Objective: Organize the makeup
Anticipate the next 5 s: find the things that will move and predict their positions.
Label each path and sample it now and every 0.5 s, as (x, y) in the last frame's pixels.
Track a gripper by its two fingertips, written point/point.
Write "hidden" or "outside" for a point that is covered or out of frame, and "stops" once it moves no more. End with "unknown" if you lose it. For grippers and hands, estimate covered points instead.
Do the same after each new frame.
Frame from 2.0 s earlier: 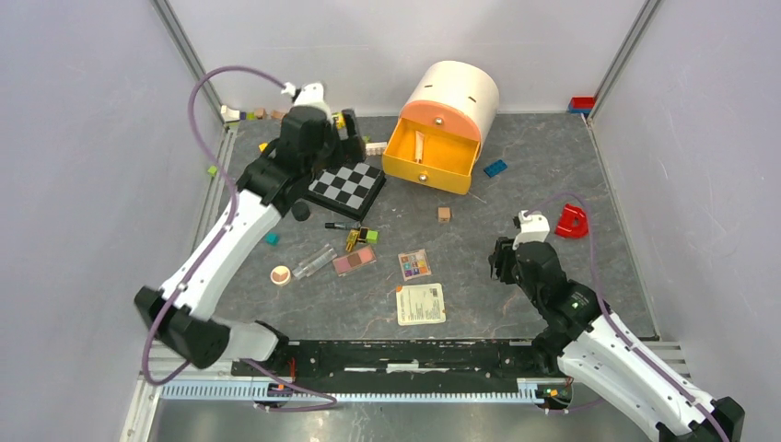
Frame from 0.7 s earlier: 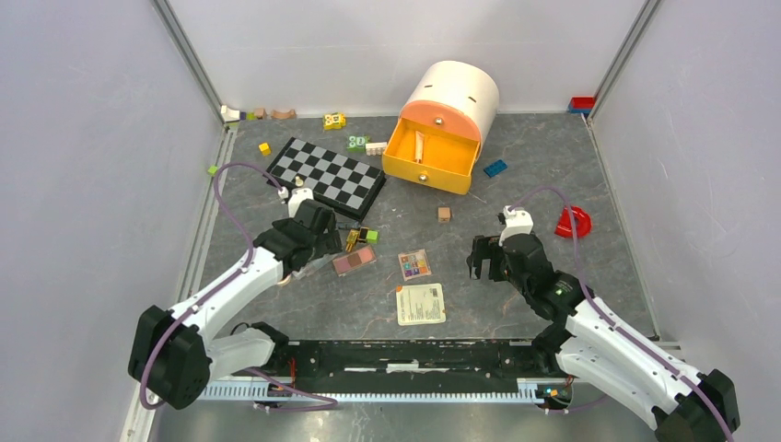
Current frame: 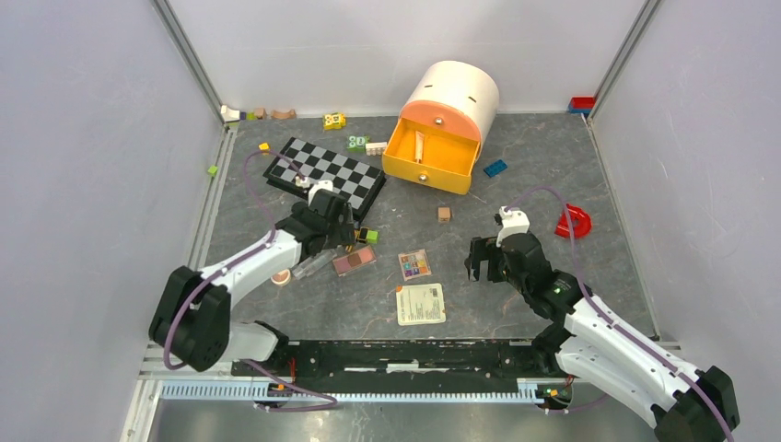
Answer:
gold lipstick tube: (351, 239) (351, 239) (351, 241) (351, 241) (349, 230) (331, 226) (311, 228) (307, 230) stops
robot's left gripper: (316, 239)/(347, 235) (335, 233)/(357, 233) (348, 236)/(357, 236) (351, 235)/(358, 235) (349, 223)/(357, 223) (323, 212)/(330, 210) (300, 224)/(307, 220) (292, 226)/(299, 221) stops
robot's right gripper: (467, 261)/(499, 256) (467, 262)/(499, 256) (467, 262)/(499, 256) (467, 262)/(499, 256) (467, 261)/(499, 256) (450, 261)/(479, 252) (392, 238)/(416, 228) (359, 240)/(380, 235) (349, 243)/(371, 241) (353, 232)/(374, 230) (358, 235)/(372, 232)

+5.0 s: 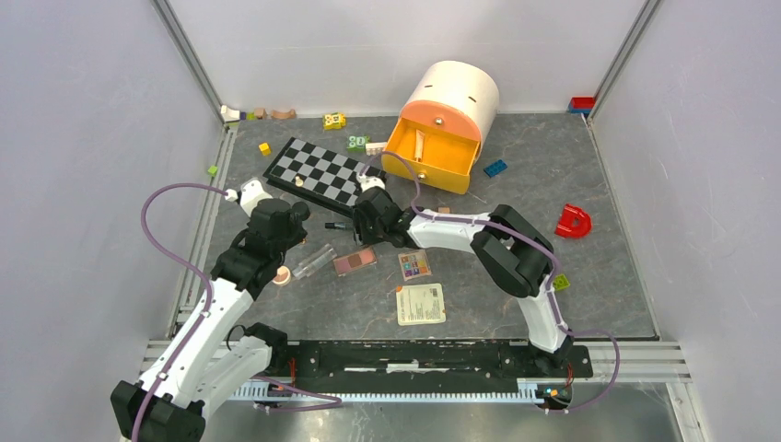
gold lipstick tube: (303, 232) (303, 231) (313, 224) (346, 204) (378, 212) (380, 206) (385, 207) (389, 210) (390, 209) (381, 209) (366, 205)
black and gold lipstick cap: hidden hidden hidden (398, 233) (399, 230) (402, 229) (401, 229) (399, 230) (401, 230) (413, 242) (417, 270)
robot's left gripper: (291, 225)/(298, 221) (291, 225)/(298, 221) (306, 210)/(312, 206) (341, 184)/(344, 183) (379, 199)/(382, 202) (377, 193)/(381, 195) (382, 196)/(387, 199) (385, 197)/(390, 199) (388, 197)/(393, 199) (374, 193)/(378, 196) (371, 194)/(375, 199)
robot's right gripper: (357, 235)/(369, 232) (366, 234)/(372, 232) (376, 240)/(381, 236) (396, 242)/(400, 236) (394, 238)/(400, 232) (399, 233)/(405, 227) (393, 233)/(400, 228) (392, 232)/(399, 226) (392, 232)/(399, 226) (415, 251)/(421, 244) (420, 268)/(425, 261)

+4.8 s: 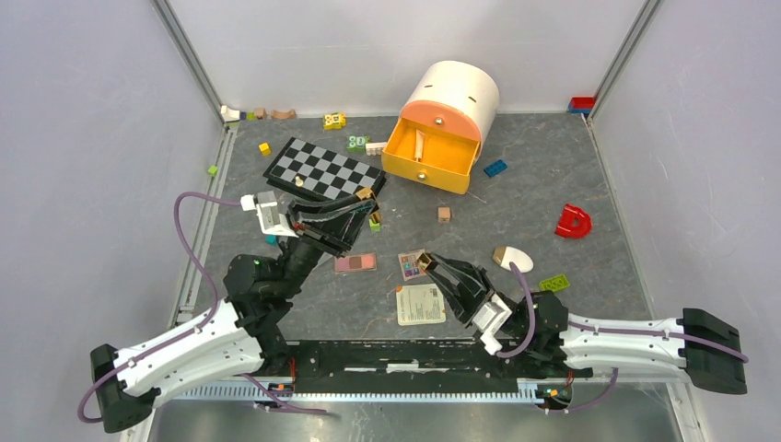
gold lipstick tube: (371, 206) (355, 202) (339, 206) (323, 216) (320, 219) (317, 219) (313, 222) (306, 227) (302, 234) (301, 237) (328, 224)
black and gold lipstick cap: (426, 261) (398, 287) hidden hidden hidden (383, 314) (383, 314) (383, 314) hidden hidden (389, 267)
robot's left gripper: (370, 194)/(375, 198) (362, 186)/(368, 189) (331, 203)/(339, 204) (319, 208)/(327, 208) (316, 210)/(324, 210) (315, 211)/(323, 211) (312, 215)/(321, 214) (305, 220)/(313, 219) (304, 226)/(312, 226) (300, 230)/(309, 230) (323, 215)/(331, 216)
robot's right gripper: (422, 265)/(428, 258) (395, 276)/(395, 269) (394, 320)/(388, 315) (392, 317)/(379, 312) (399, 321)/(375, 306) (366, 300)/(380, 267) (368, 266)/(401, 263) (373, 294)/(404, 299) (375, 312)/(393, 315) (378, 311)/(386, 312) (389, 284)/(396, 281)

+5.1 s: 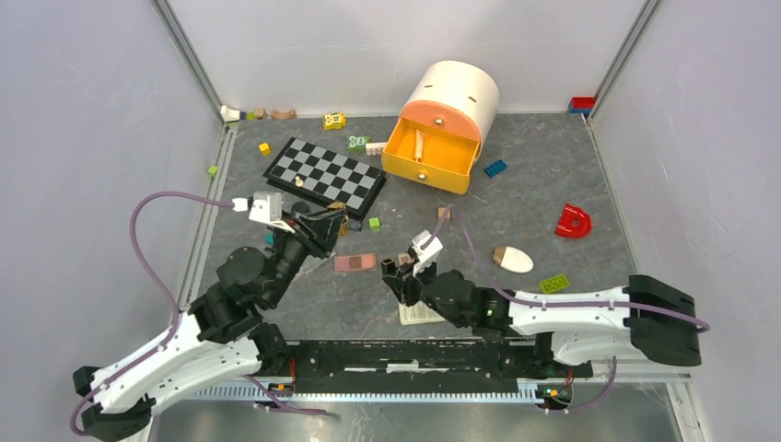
gold lipstick tube: (339, 219) (374, 219) (379, 225) (381, 227) (384, 227) (385, 224) (387, 221) (393, 217) (410, 205) (419, 197) hidden
black and gold lipstick cap: (389, 267) (390, 256) (387, 250) (387, 246) (388, 244) (388, 239) (389, 235) (395, 230) (411, 218) (423, 210) hidden
robot's left gripper: (339, 208)/(346, 209) (375, 206)/(381, 211) (379, 214)/(384, 221) (381, 215)/(386, 222) (385, 216)/(390, 223) (386, 213)/(391, 219) (387, 213)/(393, 220) (386, 212)/(402, 230) (388, 213)/(406, 234) (358, 214)/(385, 224) (339, 228)/(371, 236)
robot's right gripper: (384, 274)/(391, 269) (386, 265)/(391, 256) (383, 256)/(389, 247) (380, 254)/(386, 245) (382, 248)/(388, 239) (383, 236)/(390, 229) (384, 234)/(391, 228) (392, 225)/(399, 220) (404, 225)/(411, 220) (430, 192)/(438, 187) (431, 148)/(436, 142)

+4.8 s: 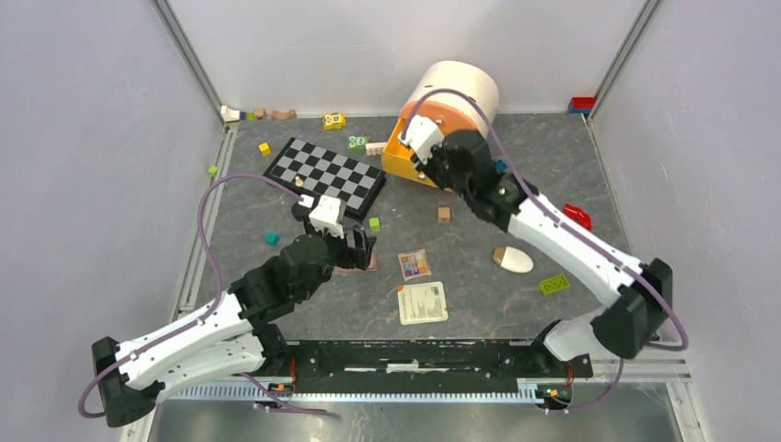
robot's left gripper: (344, 227)/(374, 236) (335, 231)/(365, 239) (328, 234)/(359, 241) (327, 234)/(358, 241) (326, 234)/(358, 241) (328, 238)/(361, 242) (350, 252)/(383, 257) (342, 245)/(373, 244) (340, 252)/(368, 248) (367, 242)/(388, 240) (375, 249)/(395, 247)
robot's right gripper: (429, 161)/(435, 155) (434, 155)/(437, 149) (441, 164)/(444, 158) (447, 165)/(451, 157) (446, 163)/(450, 152) (434, 140)/(442, 129) (445, 189)/(457, 180) (457, 219)/(472, 212) (457, 234)/(472, 227) (459, 239)/(473, 232) (460, 242)/(474, 235)

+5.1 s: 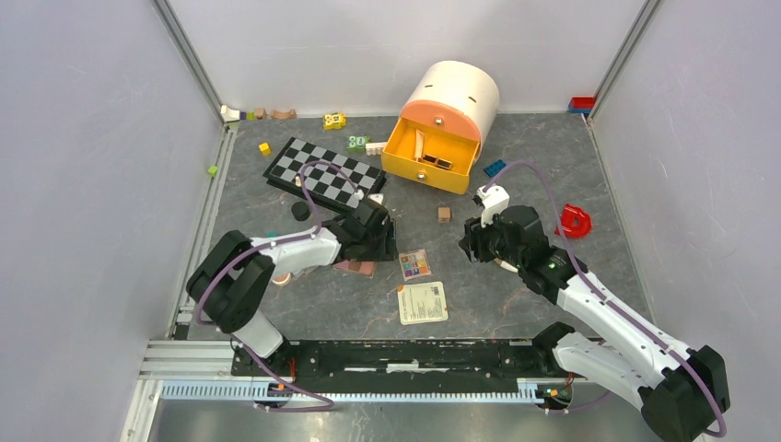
pink blush palette: (354, 265) (342, 273) (342, 274) (342, 274) (341, 272) (345, 270) (351, 270) (365, 233) (388, 183) (397, 157) (401, 143)
robot's left gripper: (377, 256)/(397, 256) (352, 281)/(374, 280) (342, 259)/(368, 257) (333, 264)/(364, 266) (332, 269)/(361, 270) (338, 270)/(357, 271) (344, 268)/(361, 270) (358, 228)/(376, 231) (381, 171)/(399, 176) (390, 151)/(407, 157) (396, 139)/(412, 146)
robot's right gripper: (460, 242)/(474, 235) (460, 246)/(473, 239) (459, 247)/(473, 240) (458, 248)/(472, 241) (458, 250)/(471, 243) (458, 251)/(472, 244) (460, 251)/(473, 244) (463, 249)/(476, 241) (466, 248)/(481, 241) (470, 251)/(484, 243) (472, 252)/(487, 245)

